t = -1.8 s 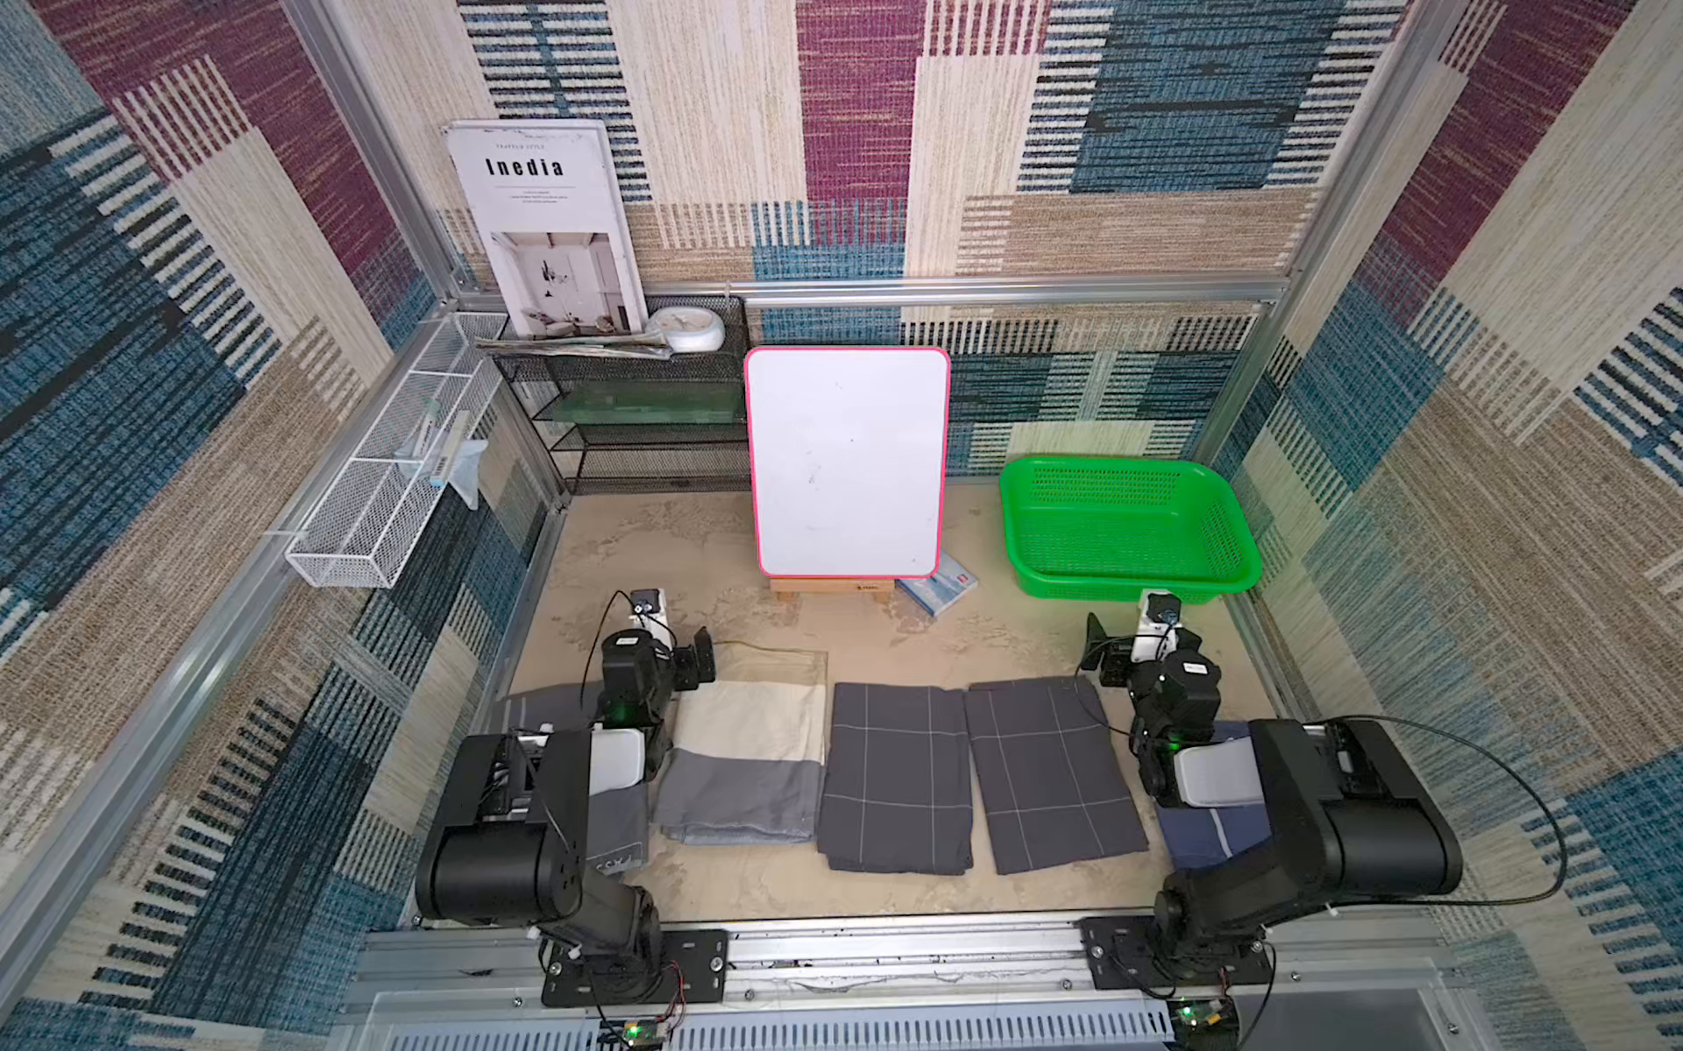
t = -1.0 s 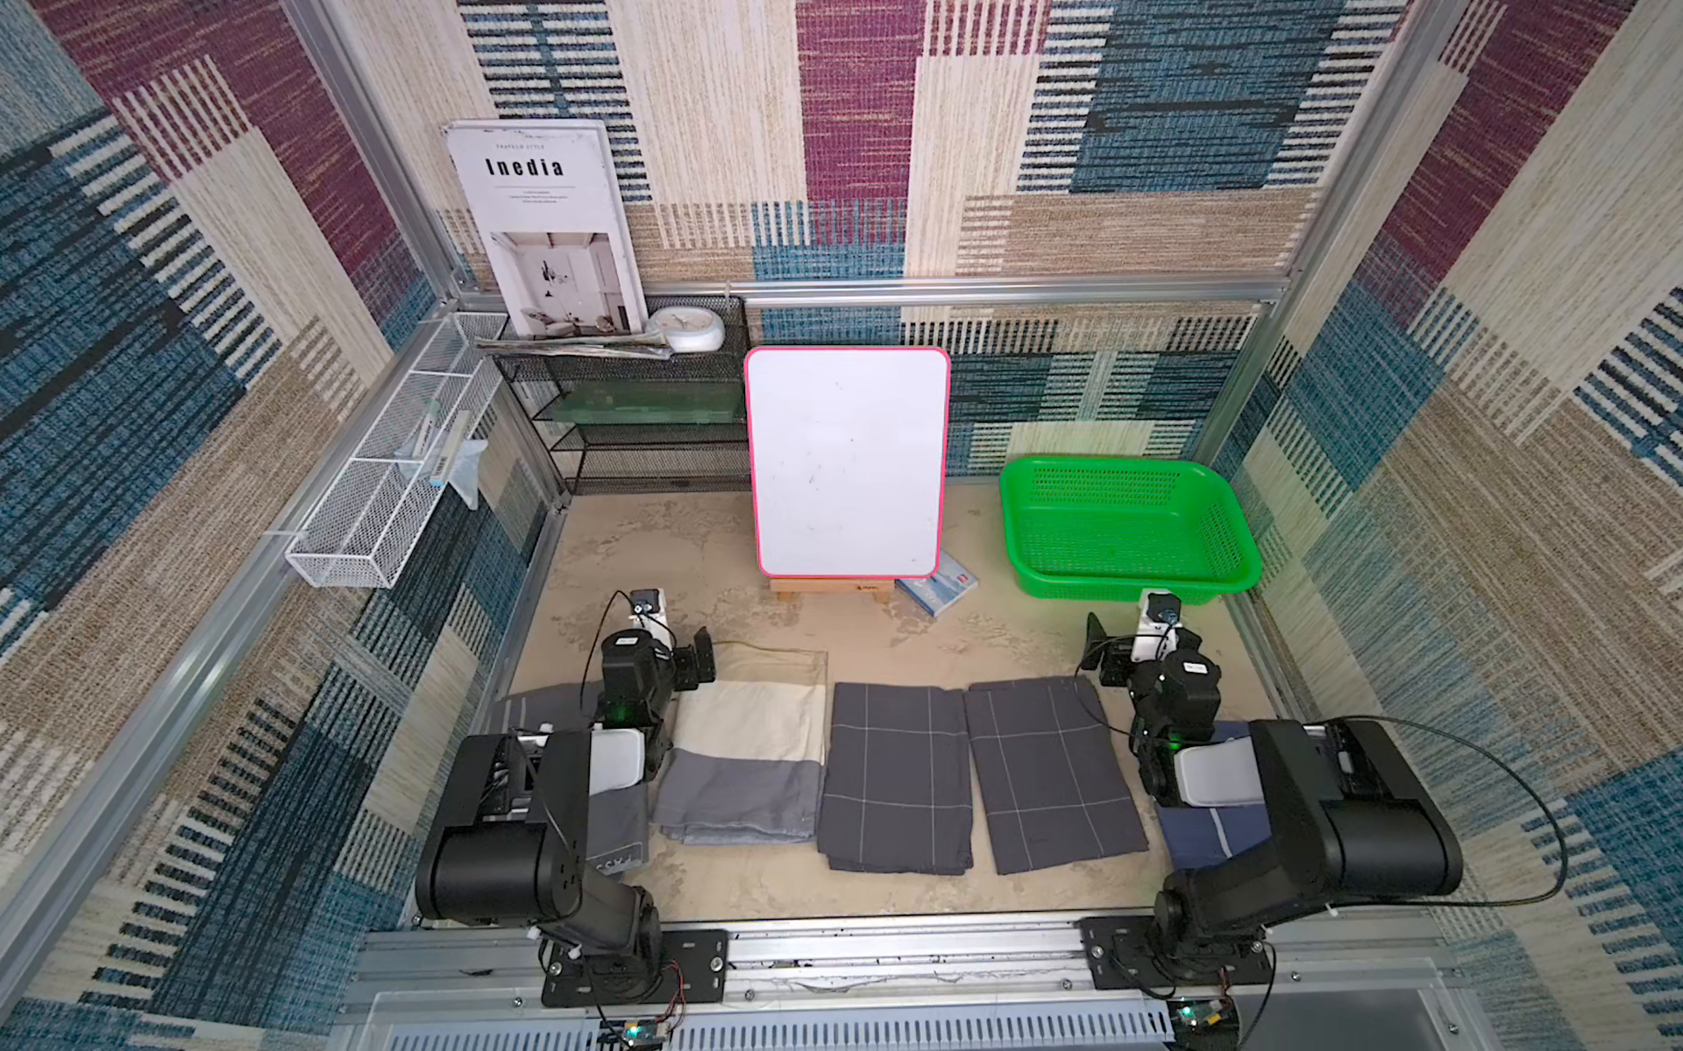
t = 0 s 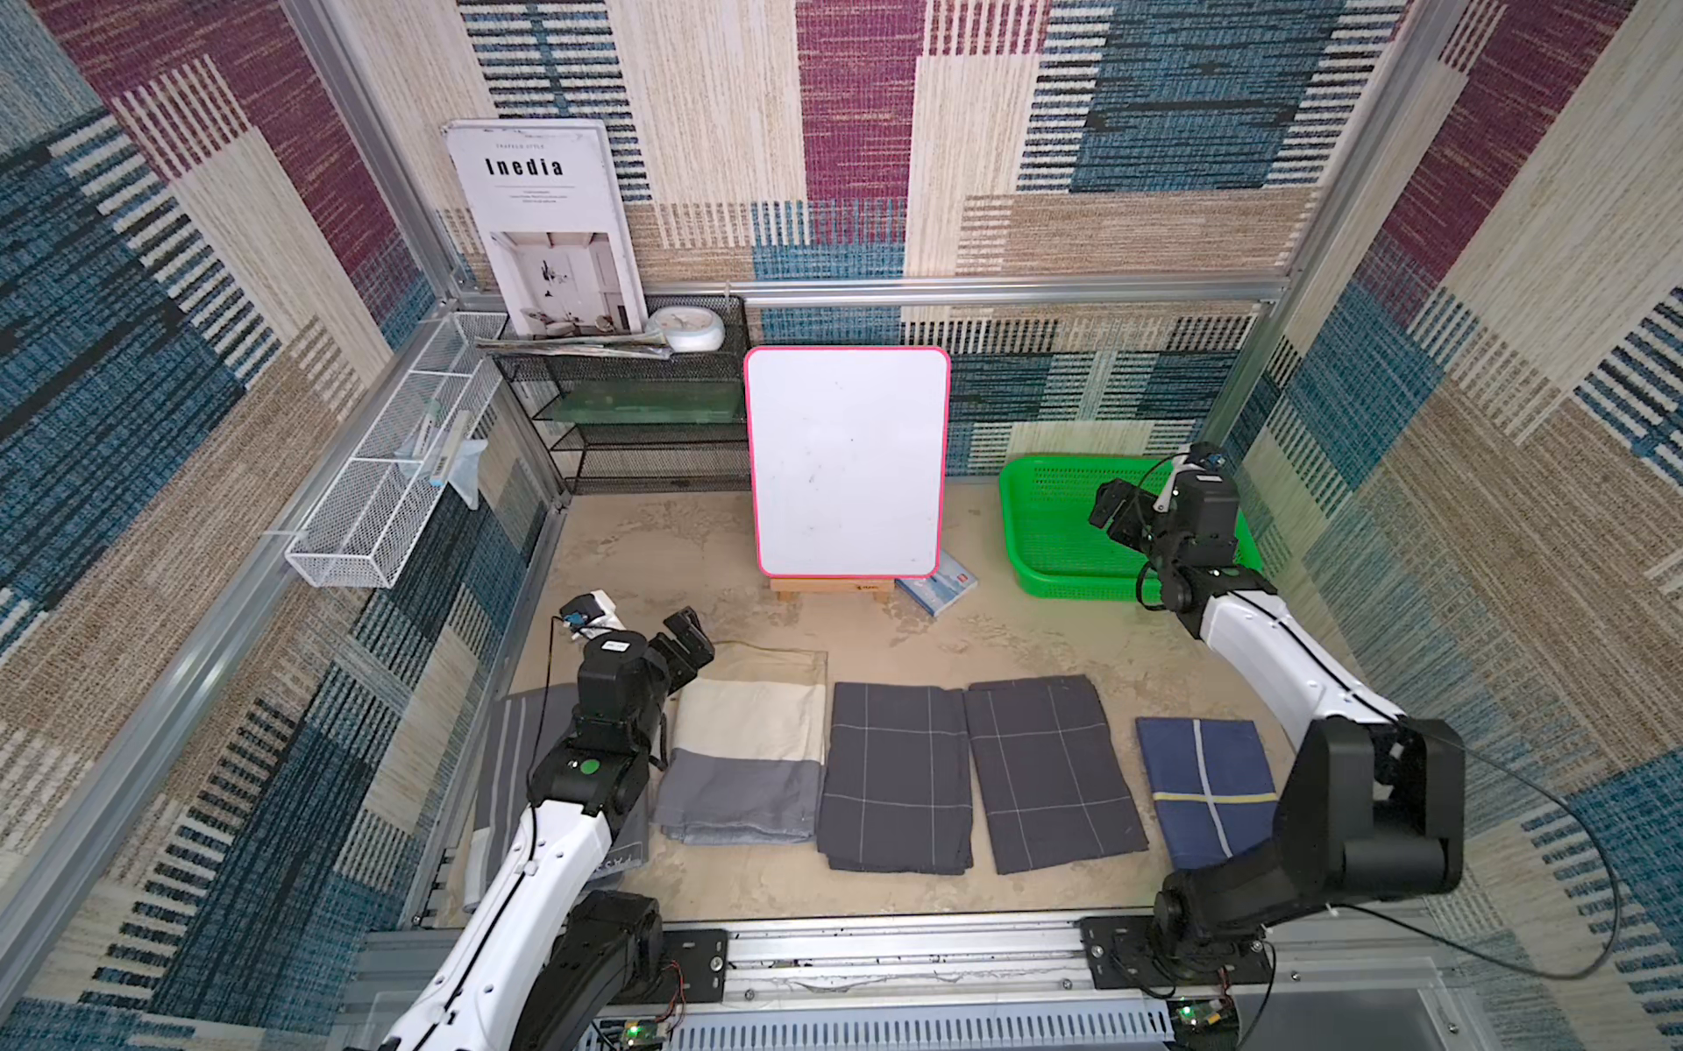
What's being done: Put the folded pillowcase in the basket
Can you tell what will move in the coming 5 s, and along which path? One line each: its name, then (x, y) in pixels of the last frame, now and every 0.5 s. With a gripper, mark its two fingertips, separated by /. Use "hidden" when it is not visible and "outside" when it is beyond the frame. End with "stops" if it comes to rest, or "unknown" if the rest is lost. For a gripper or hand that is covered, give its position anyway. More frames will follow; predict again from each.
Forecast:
green plastic basket: (1128, 525) (1128, 525) (1100, 534) (1081, 538) stops
dark grey checked pillowcase: (1055, 772) (1055, 772) (1055, 772) (1055, 772) (1055, 772) (1055, 772) (1055, 772) (1055, 769) (1057, 750) (1059, 732) (1024, 716)
robot's left gripper: (634, 652)/(691, 613) (668, 657)/(724, 623) (674, 660)/(730, 627) (668, 673)/(724, 639) (752, 653)/(811, 635) (909, 629)/(972, 652) (988, 668)/(1033, 718) (991, 687)/(1027, 733) (1011, 712)/(1022, 727) (1031, 680)/(1035, 685) (955, 668)/(961, 670)
robot's right gripper: (1101, 488)/(1159, 514) (1040, 519)/(1094, 534) (990, 545)/(1043, 554) (972, 562)/(1028, 568) (998, 544)/(1063, 553) (1054, 547)/(1123, 558) (1105, 565)/(1173, 561) (1098, 587)/(1166, 581) (1099, 587)/(1169, 585) (1109, 589)/(1184, 610) (1070, 624)/(1139, 645)

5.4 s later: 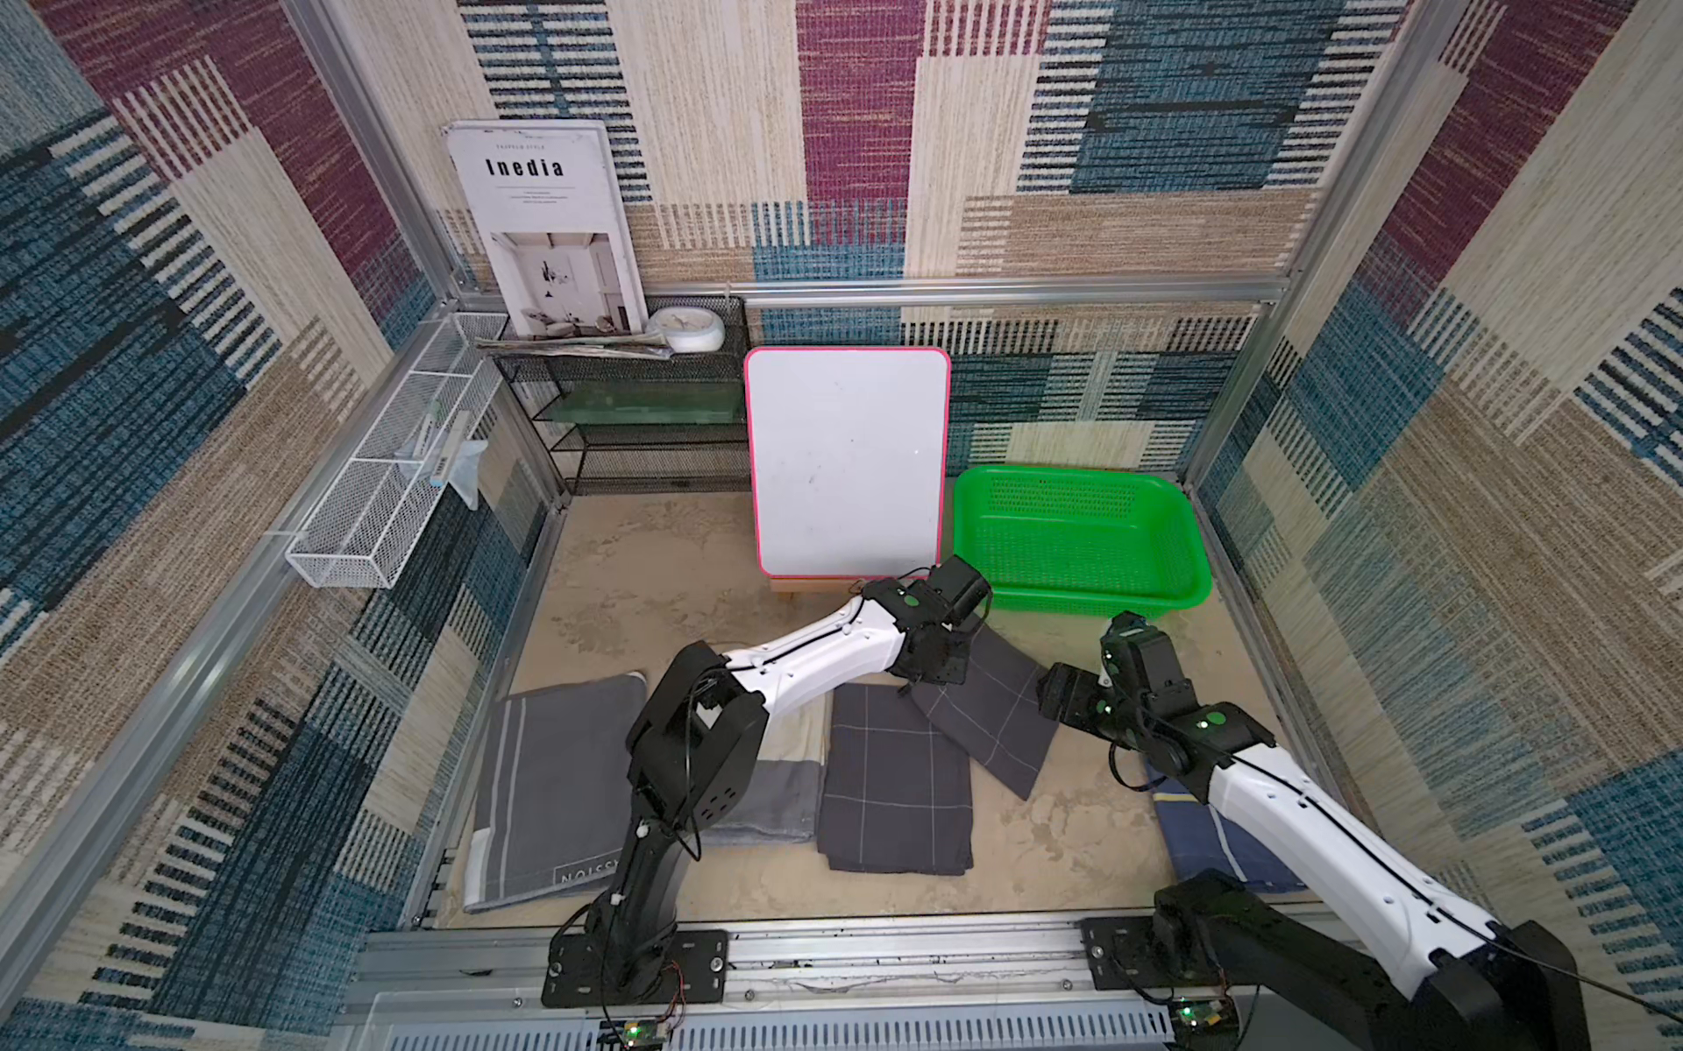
dark grey checked pillowcase: (989, 704) (991, 705) (1001, 704) (1027, 674) (1057, 612) (1082, 559) (1085, 543) (1080, 542) (1077, 547) stops
robot's left gripper: (934, 666)/(941, 667) (930, 678)/(937, 679) (936, 688)/(942, 689) (956, 675)/(963, 677) (992, 607)/(999, 608) (1041, 552)/(1048, 554) (1039, 545)/(1045, 546) (1043, 551)/(1048, 552) (1041, 556)/(1047, 558) (1022, 530)/(1059, 536) (1010, 521)/(1056, 529)
robot's right gripper: (1038, 685)/(1096, 705) (1019, 734)/(1060, 751) (1041, 742)/(1045, 744) (1065, 685)/(1069, 687) (1093, 614)/(1098, 615) (1128, 557)/(1132, 559) (1126, 540)/(1129, 541) (1115, 544)/(1118, 545) stops

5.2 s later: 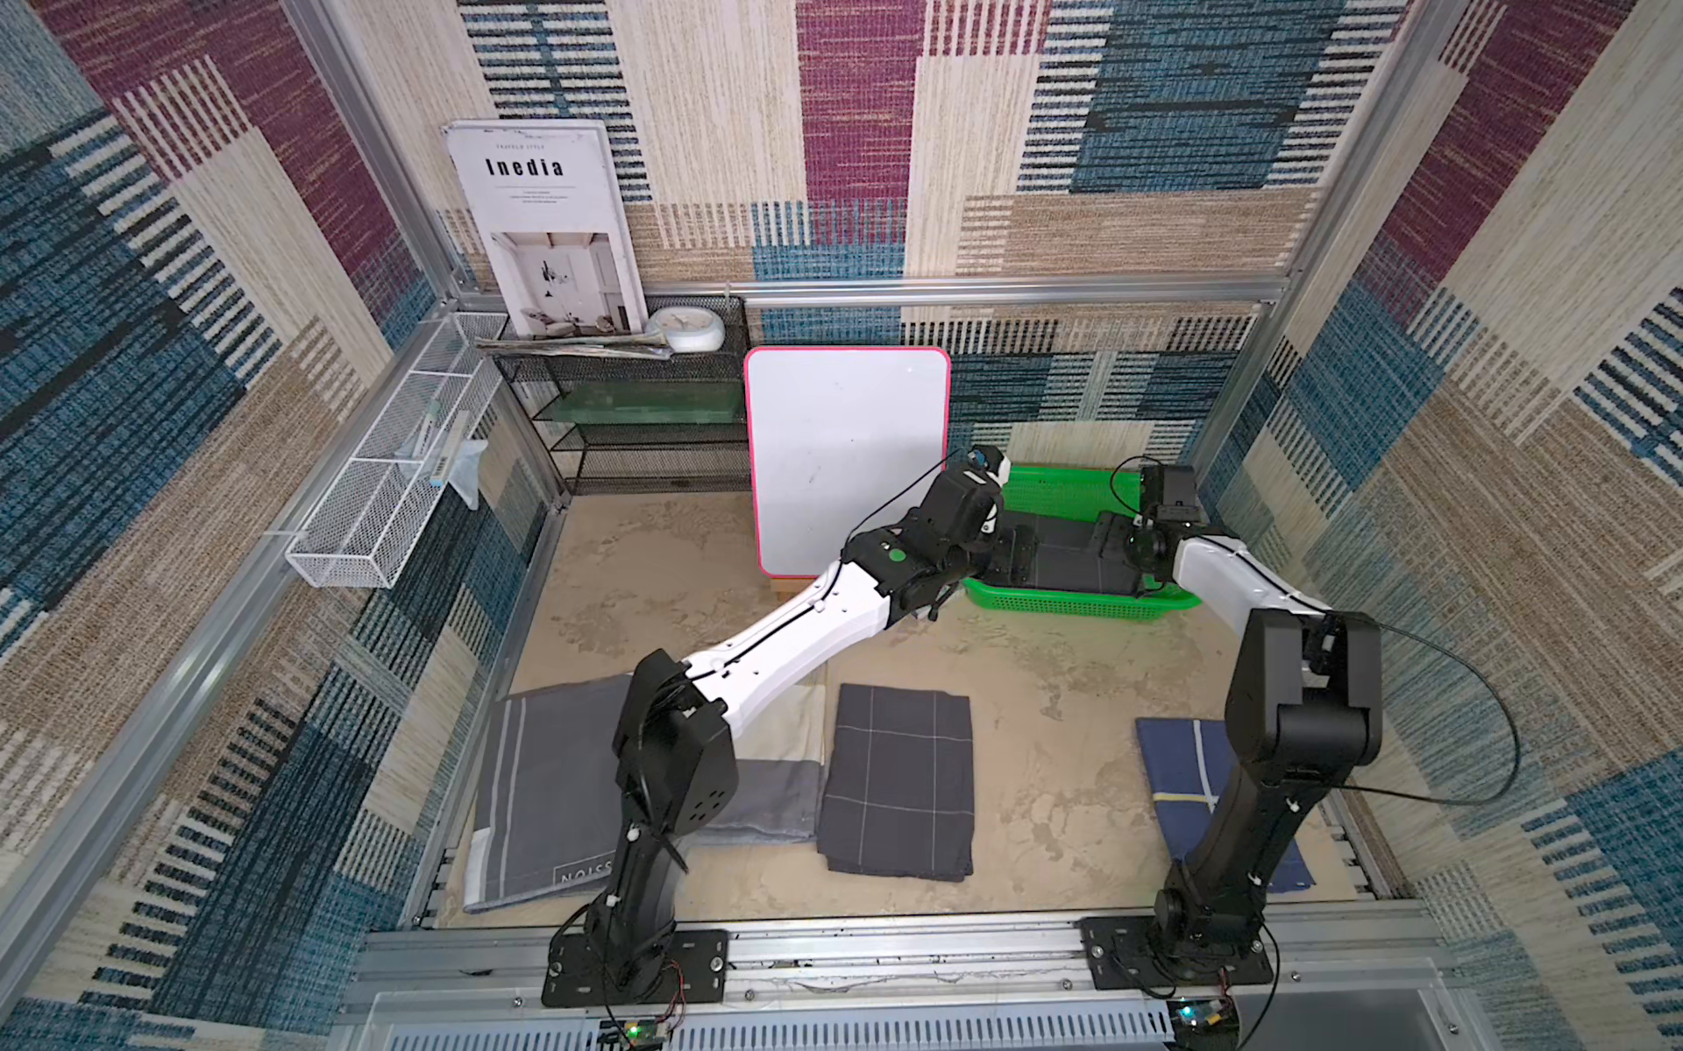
dark grey checked pillowcase: (899, 780) (899, 780) (899, 780) (899, 780) (901, 778) (920, 749) (934, 728) (943, 726) (968, 723) (992, 719) (1000, 722)
robot's left gripper: (982, 532)/(1037, 543) (856, 601)/(927, 615) (756, 680)/(829, 680) (727, 690)/(802, 685) (740, 697)/(812, 694) (764, 695)/(835, 697) (785, 690)/(853, 695) (811, 687)/(878, 695) (849, 675)/(911, 685) (800, 680)/(868, 687) (772, 683)/(841, 686)
robot's right gripper: (1097, 536)/(1154, 554) (1043, 575)/(1102, 589) (956, 686)/(1014, 685) (933, 745)/(991, 736) (935, 776)/(992, 759) (961, 711)/(1019, 702) (921, 763)/(975, 743) (966, 798)/(1020, 784) (978, 729)/(1035, 729) (992, 658)/(1046, 663) (910, 703)/(958, 686)

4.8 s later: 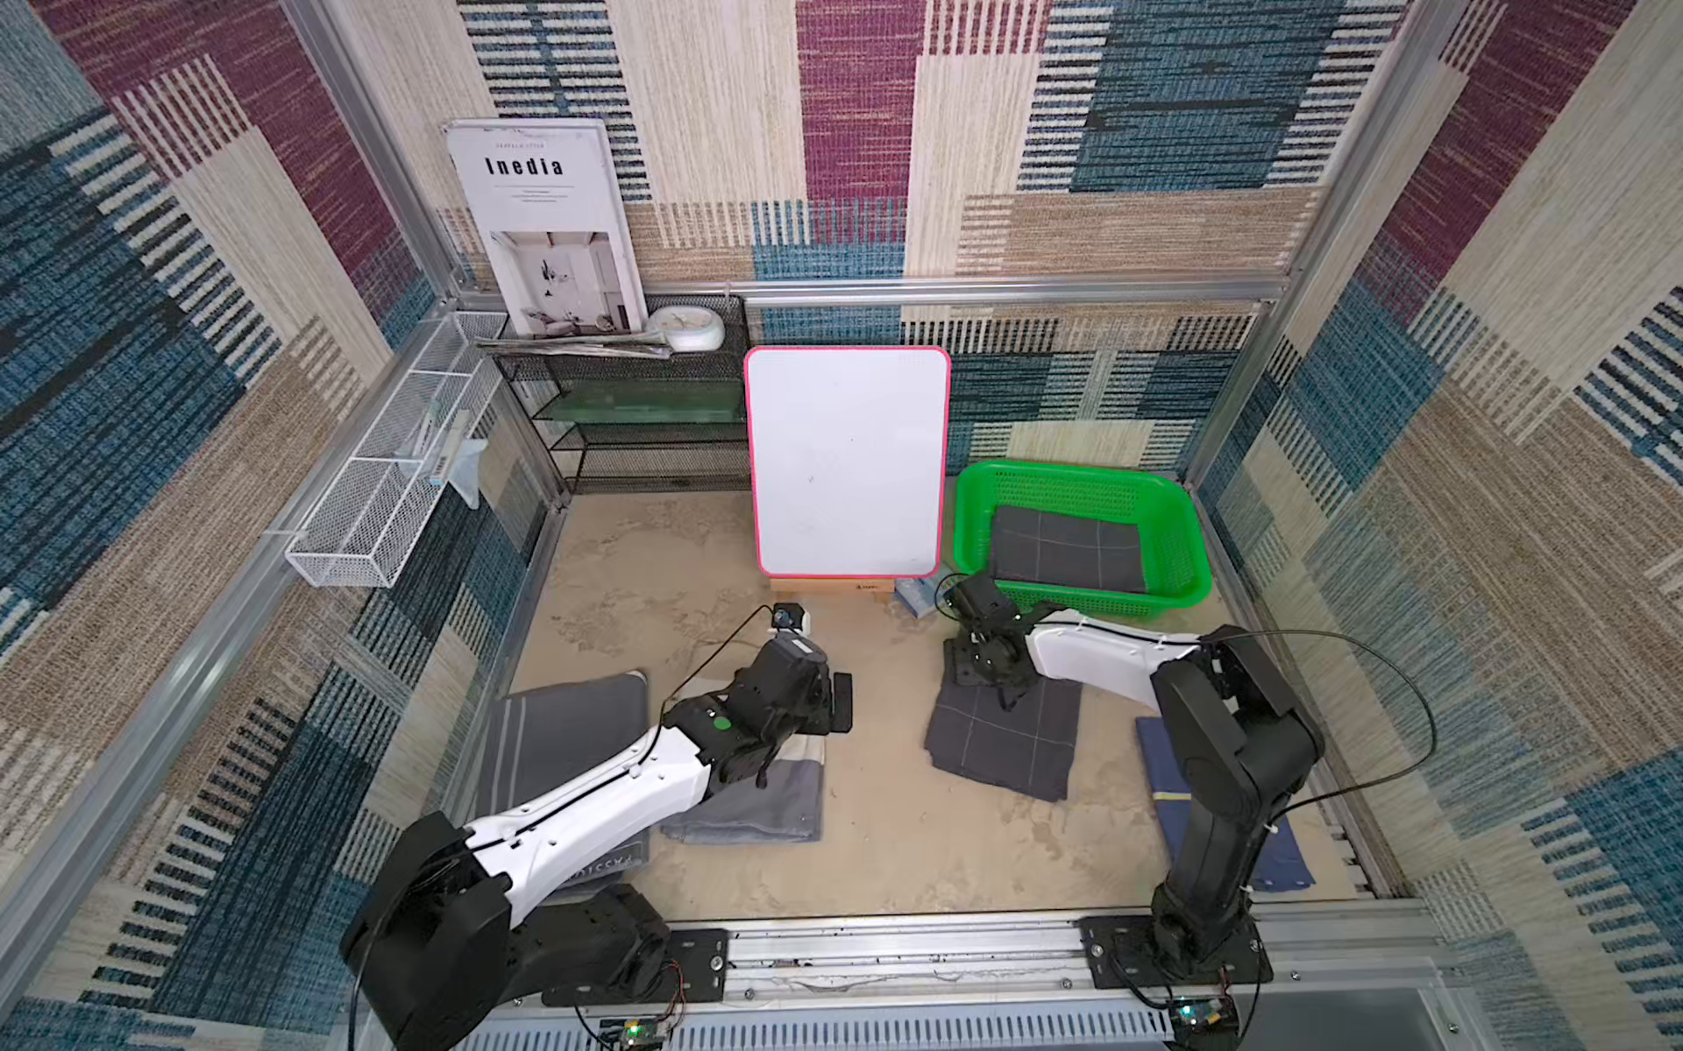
dark grey checked pillowcase: (1007, 717) (989, 728) (971, 740) (952, 748) (936, 751) (936, 751) (944, 737) stops
robot's left gripper: (778, 682)/(847, 686) (766, 685)/(835, 685) (789, 679)/(856, 680) (759, 686)/(828, 684) (791, 662)/(858, 666) (857, 681)/(910, 693) (848, 714)/(898, 723) (848, 735)/(905, 742) (847, 693)/(895, 697) (865, 708)/(892, 710) (885, 713)/(889, 713)
robot's right gripper: (953, 673)/(1003, 670) (896, 726)/(942, 695) (931, 722)/(987, 708) (897, 700)/(949, 686) (911, 704)/(963, 680) (950, 792)/(1004, 773) (981, 769)/(1043, 766) (998, 702)/(1061, 705) (1003, 749)/(1061, 758) (1006, 765)/(1045, 773) (1021, 753)/(1022, 753)

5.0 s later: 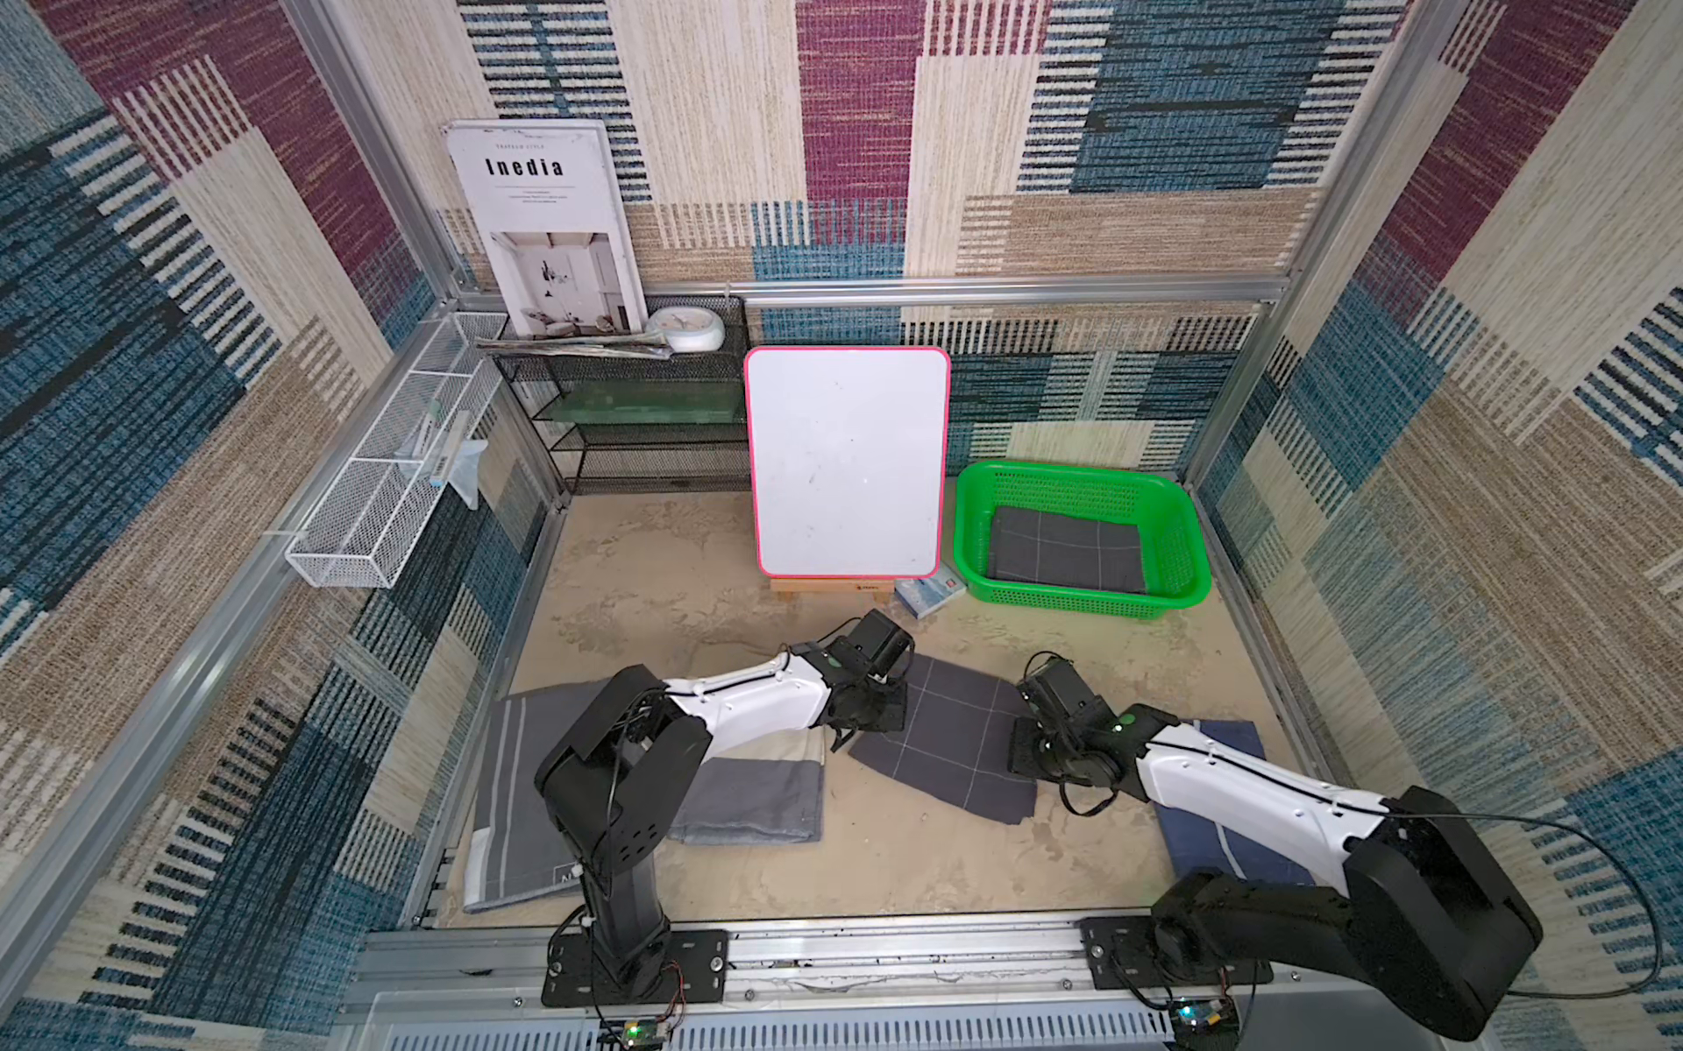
dark grey checked pillowcase: (952, 736) (1009, 655) (1066, 576) (1085, 538) (1081, 530) (1074, 536) (1069, 544) stops
robot's left gripper: (885, 713)/(889, 713) (937, 658)/(942, 659) (1013, 574)/(1018, 575) (1047, 530)/(1052, 531) (1033, 519)/(1037, 520) (1030, 538)/(1035, 539) (1016, 530)/(1055, 540) (1013, 506)/(1066, 519) (983, 552)/(1041, 572) (957, 571)/(1014, 591) (905, 596)/(963, 610)
robot's right gripper: (1021, 753)/(1022, 753) (1054, 679)/(1059, 681) (1130, 568)/(1134, 569) (1130, 521)/(1134, 523) (1115, 520)/(1119, 522) (1112, 534)/(1116, 536) (1098, 525)/(1132, 540) (1107, 517)/(1144, 534) (1105, 526)/(1138, 541) (1113, 538)/(1114, 538) (1129, 542)/(1131, 543)

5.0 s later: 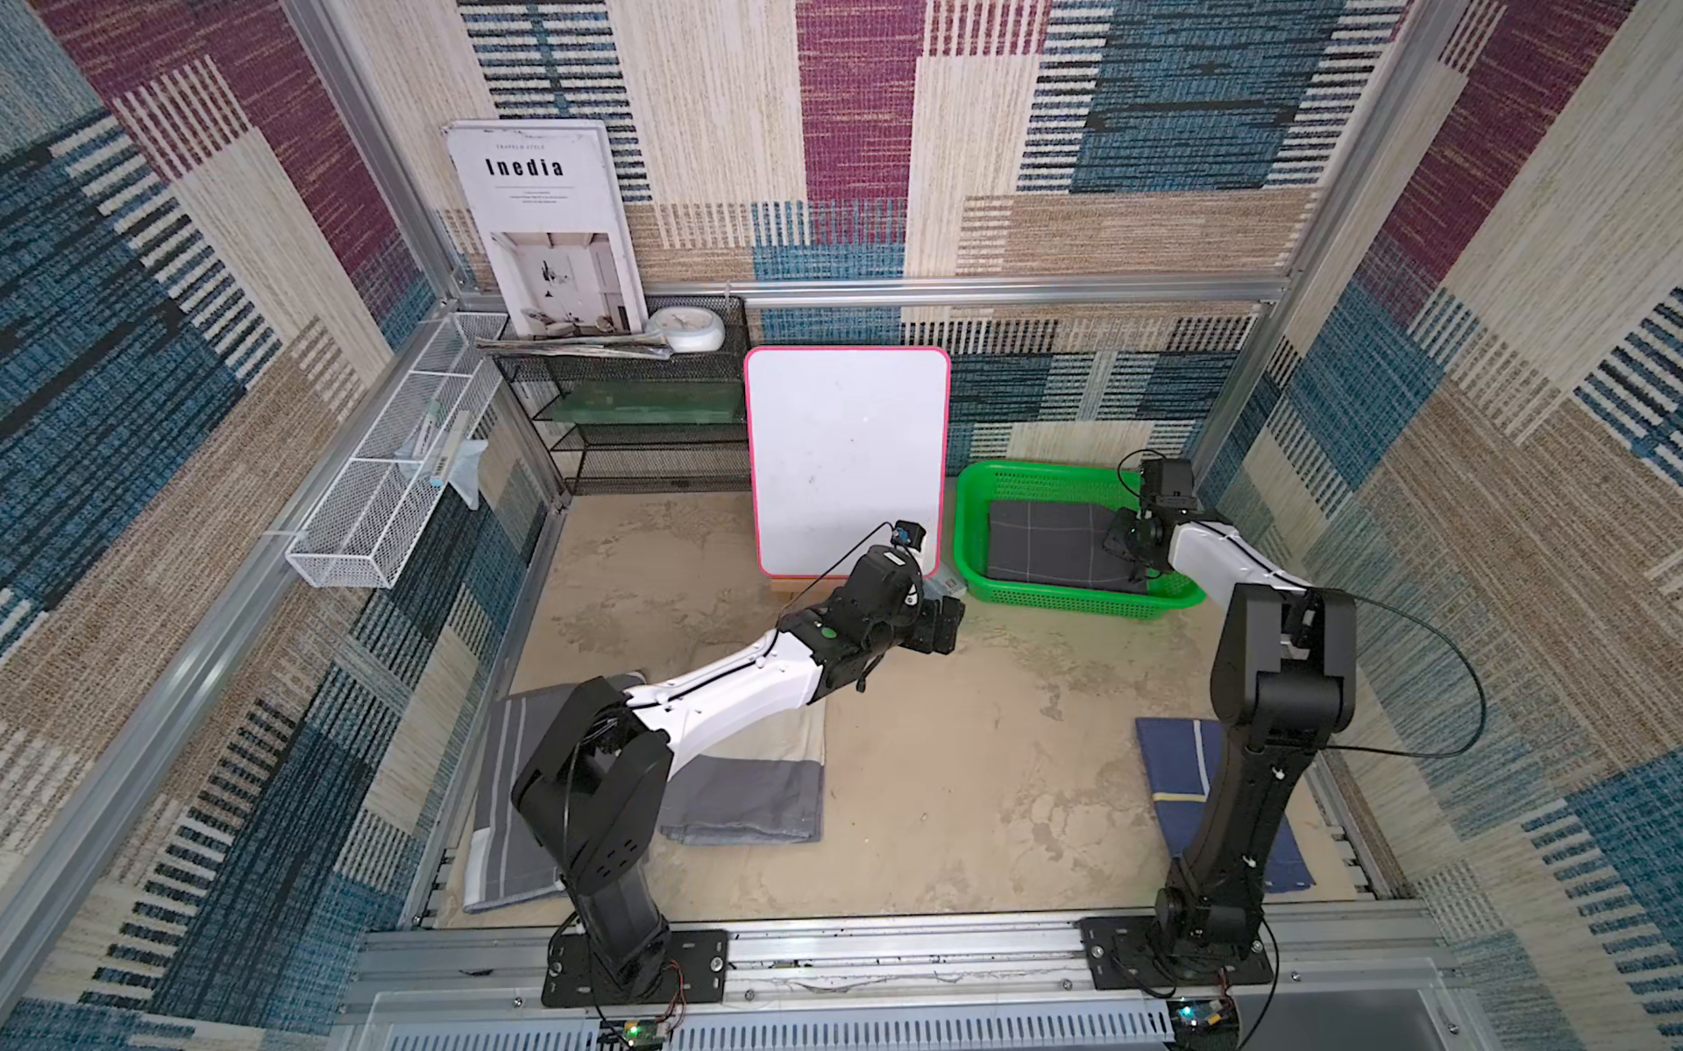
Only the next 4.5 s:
beige and grey pillowcase: (747, 746) (747, 746) (747, 746) (747, 746) (748, 745) (774, 744) (834, 746) (857, 746) (873, 743) (889, 743)
robot's left gripper: (905, 596)/(963, 610) (835, 599)/(900, 605) (731, 651)/(800, 638) (650, 690)/(720, 662) (621, 717)/(696, 691) (634, 719)/(711, 697) (712, 700)/(784, 695) (777, 684)/(838, 685) (782, 727)/(835, 716) (785, 737)/(847, 725)
robot's right gripper: (1129, 542)/(1131, 543) (1111, 523)/(1150, 541) (994, 607)/(1039, 612) (872, 694)/(917, 680) (784, 766)/(824, 734) (827, 763)/(866, 736) (904, 745)/(949, 727) (883, 796)/(921, 768) (940, 767)/(986, 749) (947, 742)/(994, 731)

